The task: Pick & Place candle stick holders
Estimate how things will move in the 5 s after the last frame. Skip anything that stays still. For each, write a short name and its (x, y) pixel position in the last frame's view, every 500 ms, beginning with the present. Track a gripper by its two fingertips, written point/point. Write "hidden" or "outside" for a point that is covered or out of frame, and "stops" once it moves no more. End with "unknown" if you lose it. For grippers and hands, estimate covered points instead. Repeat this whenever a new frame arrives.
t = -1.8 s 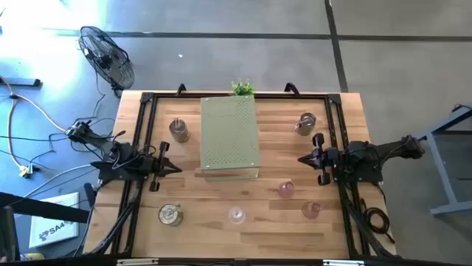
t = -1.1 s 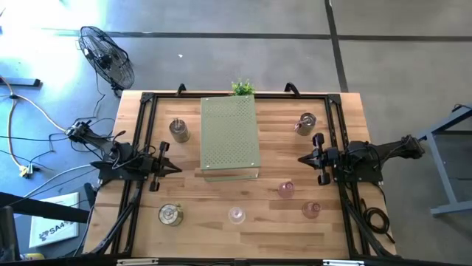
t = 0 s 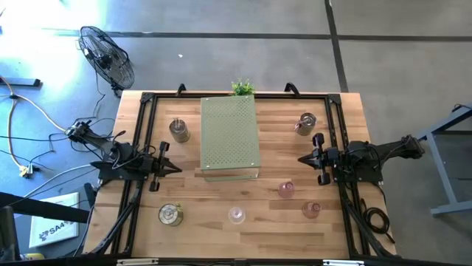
robot's left gripper: (182, 173)/(182, 173) (182, 173)/(182, 173) (185, 158)/(184, 170) stops
robot's right gripper: (297, 160)/(297, 160) (297, 160)/(297, 160) (297, 160)/(297, 160) (297, 160)/(297, 160) (297, 160)/(297, 159) (297, 158)/(297, 158) (296, 156)/(296, 155) (294, 166)/(293, 150) (292, 166)/(293, 147) (293, 171)/(292, 152) (292, 167)/(292, 148)

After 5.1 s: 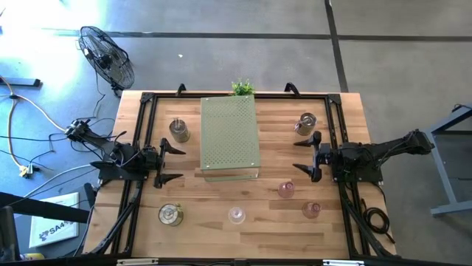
robot's right gripper: (292, 163)/(293, 144) (297, 141)/(306, 124) (291, 140)/(302, 126) (281, 144)/(290, 129) (282, 151)/(288, 135) (285, 149)/(289, 132) (287, 140)/(295, 128) (302, 138)/(314, 141) (307, 134)/(322, 140) (303, 120)/(323, 121) (298, 123)/(317, 123)

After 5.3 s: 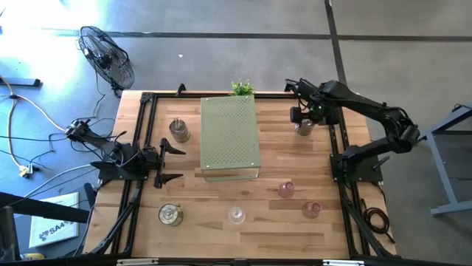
metallic cylindrical candle holder: (305, 124) (305, 124) (305, 124) (305, 124) (305, 124) (305, 124) (305, 125) (293, 129) (278, 133) (269, 134) (267, 131)
robot's right gripper: (300, 124)/(319, 124) (302, 121)/(320, 122) (300, 119)/(317, 120) (299, 122)/(316, 124) (299, 124)/(316, 126) (299, 124)/(317, 125) (299, 124)/(314, 126) (285, 128)/(299, 126) (272, 135)/(283, 128) (266, 137)/(276, 127) (267, 136)/(275, 124)

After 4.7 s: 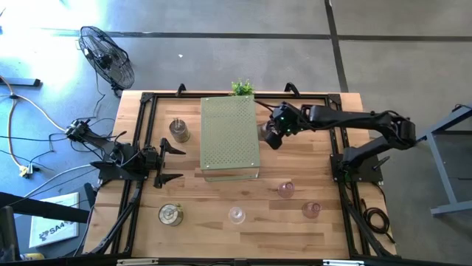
metallic cylindrical candle holder: (268, 131) (266, 131) (263, 132) (255, 143) (250, 147) (248, 148) (247, 150) (241, 156) (240, 159) (242, 161) (243, 163)
robot's left gripper: (186, 155)/(183, 175) (186, 155)/(183, 175) (186, 155)/(183, 175) (186, 155)/(183, 175) (186, 153)/(184, 174) (185, 169)/(176, 189) (182, 164)/(173, 182) (183, 144)/(178, 169) (214, 146)/(213, 172) (238, 148)/(237, 172) (242, 157)/(238, 179)
robot's right gripper: (266, 137)/(275, 126) (268, 135)/(277, 121) (266, 143)/(272, 124) (258, 156)/(262, 135) (252, 158)/(256, 138) (252, 158)/(256, 138) (252, 160)/(255, 139) (245, 167)/(248, 147) (244, 170)/(247, 149) (246, 173)/(249, 153) (247, 174)/(249, 154)

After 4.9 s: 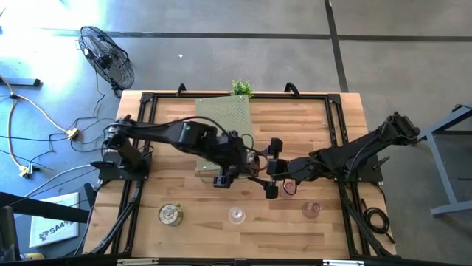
metallic cylindrical candle holder: (243, 163) (243, 162) (243, 161) (242, 157) (231, 144) (212, 98) (227, 90) (223, 87) (216, 86) (221, 92) (224, 95)
robot's left gripper: (241, 156)/(237, 178) (244, 154)/(241, 174) (244, 155)/(241, 174) (241, 152)/(238, 172) (232, 132)/(230, 156) (217, 86)/(218, 112) (235, 84)/(235, 102) (230, 82)/(231, 97) (222, 84)/(224, 98) (227, 90)/(230, 102) (228, 93)/(232, 105)
robot's right gripper: (247, 174)/(250, 154) (247, 174)/(251, 154) (247, 175)/(251, 153) (256, 172)/(264, 147) (269, 173)/(282, 150) (274, 181)/(286, 158) (275, 183)/(286, 161) (275, 183)/(286, 160) (275, 177)/(286, 157) (271, 174)/(282, 154) (270, 174)/(281, 155)

